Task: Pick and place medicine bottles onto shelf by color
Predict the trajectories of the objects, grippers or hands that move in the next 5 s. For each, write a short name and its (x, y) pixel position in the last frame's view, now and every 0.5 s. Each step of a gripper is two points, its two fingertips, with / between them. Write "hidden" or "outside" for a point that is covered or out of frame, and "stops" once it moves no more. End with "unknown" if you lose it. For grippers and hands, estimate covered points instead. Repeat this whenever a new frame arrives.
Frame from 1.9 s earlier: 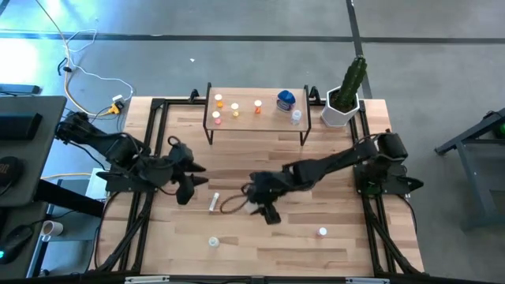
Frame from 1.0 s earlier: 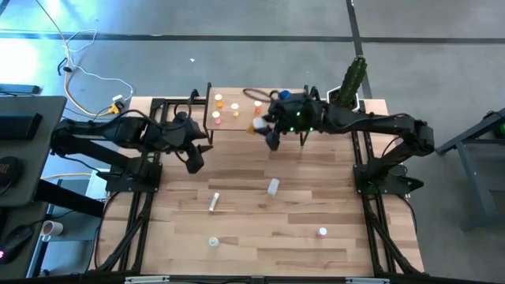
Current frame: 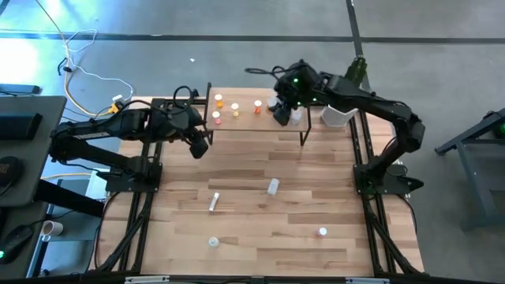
orange pill bottle with wide white cap: (272, 106) (271, 115) stops
robot's left gripper: (207, 123)/(212, 131) (206, 121)/(211, 129) (207, 123)/(212, 131) (207, 124)/(213, 133) (209, 132)/(214, 142) (202, 149)/(208, 158) (202, 176)/(211, 184) (205, 193)/(215, 199) (206, 200)/(217, 205) (205, 205)/(216, 209) (207, 205)/(217, 210)
robot's right gripper: (270, 108)/(274, 100) (267, 119)/(270, 111) (269, 121)/(272, 113) (268, 120)/(272, 109) (268, 119)/(273, 109) (264, 110)/(270, 99) (266, 105)/(271, 94) (268, 107)/(272, 95) (269, 108)/(273, 96) stops

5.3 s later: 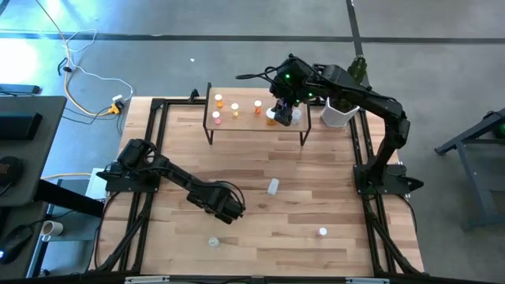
slim vial with white cap: hidden hidden hidden hidden (242, 174) (248, 162) (253, 146) (256, 131) (257, 119) (257, 114) (257, 113)
robot's left gripper: (209, 203)/(217, 208) (212, 205)/(216, 207) (213, 208)/(215, 210) (224, 204)/(225, 207) (236, 185)/(237, 188) (244, 165)/(244, 169) (254, 151)/(253, 155) (259, 133)/(259, 137) (260, 125)/(260, 129) (260, 120)/(260, 124) (260, 120)/(259, 124)
robot's right gripper: (272, 111)/(276, 99) (272, 111)/(276, 99) (272, 111)/(276, 99) (275, 110)/(279, 98) (274, 117)/(276, 105) (264, 128)/(262, 115) (258, 128)/(253, 115) (256, 124)/(251, 111) (254, 121)/(251, 109) (254, 118)/(252, 108) (253, 113)/(253, 109)

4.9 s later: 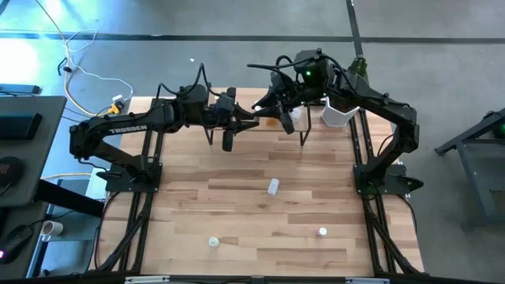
slim vial with white cap: (257, 114) (257, 111) (258, 104) (260, 79) (256, 72) (252, 65) (246, 80) (245, 88) (246, 93) stops
robot's left gripper: (260, 119)/(259, 124) (260, 119)/(259, 123) (257, 112)/(258, 120) (248, 89)/(251, 99) (239, 75)/(243, 84) (237, 75)/(241, 84) (234, 74)/(239, 83) stops
robot's right gripper: (253, 114)/(253, 109) (253, 113)/(253, 109) (253, 108)/(253, 104) (260, 71)/(261, 67) (265, 44)/(266, 40) (248, 62)/(250, 59) (241, 78)/(242, 75) (239, 89)/(240, 86) (242, 93)/(243, 91) stops

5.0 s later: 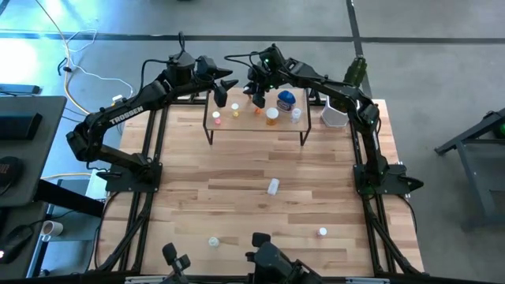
robot's right gripper: (244, 93)/(245, 90) (244, 93)/(245, 90) (237, 91)/(237, 88) (234, 90)/(235, 87) (236, 92)/(237, 89) (237, 92)/(238, 89) (237, 93)/(238, 89) (238, 94)/(239, 89) (237, 91)/(238, 85) stops

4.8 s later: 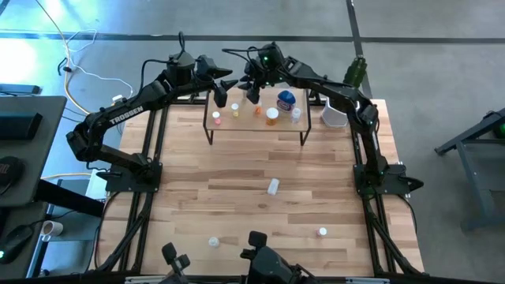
robot's left gripper: (233, 72)/(238, 81) (233, 72)/(238, 81) (233, 72)/(238, 81) (233, 72)/(238, 81) (233, 72)/(238, 81) (233, 72)/(238, 81) (232, 74)/(237, 82) (232, 74)/(237, 83) (223, 65)/(230, 73) (204, 54)/(213, 63) (196, 53)/(205, 62)
robot's right gripper: (238, 87)/(240, 82) (237, 84)/(238, 78) (244, 83)/(244, 76) (243, 89)/(242, 82) (243, 91)/(242, 84) (243, 92)/(243, 86) (243, 92)/(243, 87) (243, 92)/(243, 88) (243, 91)/(243, 88) (238, 87)/(239, 84) (236, 76)/(239, 74)

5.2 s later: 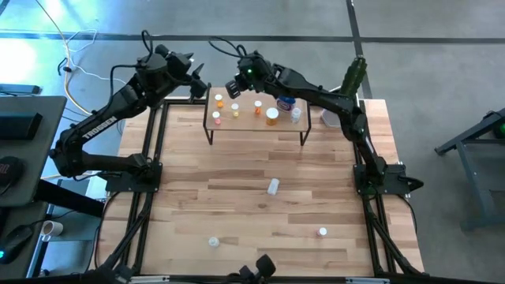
robot's left gripper: (194, 54)/(203, 63) (194, 57)/(203, 66) (194, 57)/(203, 66) (194, 57)/(203, 66) (194, 57)/(203, 66) (194, 57)/(203, 66) (194, 60)/(203, 69) (198, 75)/(205, 84) (203, 93)/(208, 103) (204, 110)/(207, 119) (196, 116)/(199, 125)
robot's right gripper: (236, 77)/(239, 75) (244, 83)/(247, 81) (242, 90)/(246, 89) (242, 90)/(246, 89) (241, 91)/(247, 89) (239, 88)/(246, 85) (240, 83)/(246, 80) (238, 94)/(244, 90) (248, 110)/(252, 104) (264, 135)/(268, 128) (279, 155)/(281, 148)

